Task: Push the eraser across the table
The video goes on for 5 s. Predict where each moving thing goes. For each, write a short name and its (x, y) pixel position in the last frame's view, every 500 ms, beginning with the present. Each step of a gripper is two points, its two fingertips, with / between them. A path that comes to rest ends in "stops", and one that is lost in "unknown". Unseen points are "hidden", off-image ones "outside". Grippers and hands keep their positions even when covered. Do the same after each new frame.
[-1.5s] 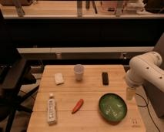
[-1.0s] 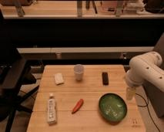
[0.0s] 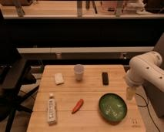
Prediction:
robot's right gripper: (128, 97)/(123, 78) (129, 95)/(124, 76) (130, 91)/(125, 73) (129, 88)/(124, 71) (130, 86)/(124, 69) (129, 83)/(125, 69) (129, 80)/(125, 70) (128, 74)/(127, 73) (128, 73)/(128, 72) stops

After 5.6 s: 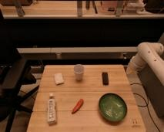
robot's right gripper: (128, 72)/(128, 71) (127, 72)/(127, 71) (127, 73)/(127, 72) (126, 73)/(126, 72) (124, 74)/(124, 73) (123, 75)/(123, 74) (123, 76)/(122, 75) (122, 77)/(122, 76) (121, 78)/(121, 77) (120, 78)/(120, 77) (119, 78)/(119, 78)

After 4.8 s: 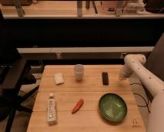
black rectangular eraser: (105, 79) (105, 79) (105, 79) (105, 79) (105, 79) (105, 79) (105, 79) (105, 79) (103, 79) (102, 79) (101, 79)
robot's right gripper: (119, 78)/(119, 78) (118, 78)/(118, 78) (117, 78)/(117, 77) (117, 77)/(116, 77) (116, 77)/(116, 77) (115, 77)/(115, 77) (113, 78)/(113, 77) (112, 78)/(111, 77) (106, 80)/(106, 79) (102, 81)/(102, 80) (101, 83)/(100, 82)

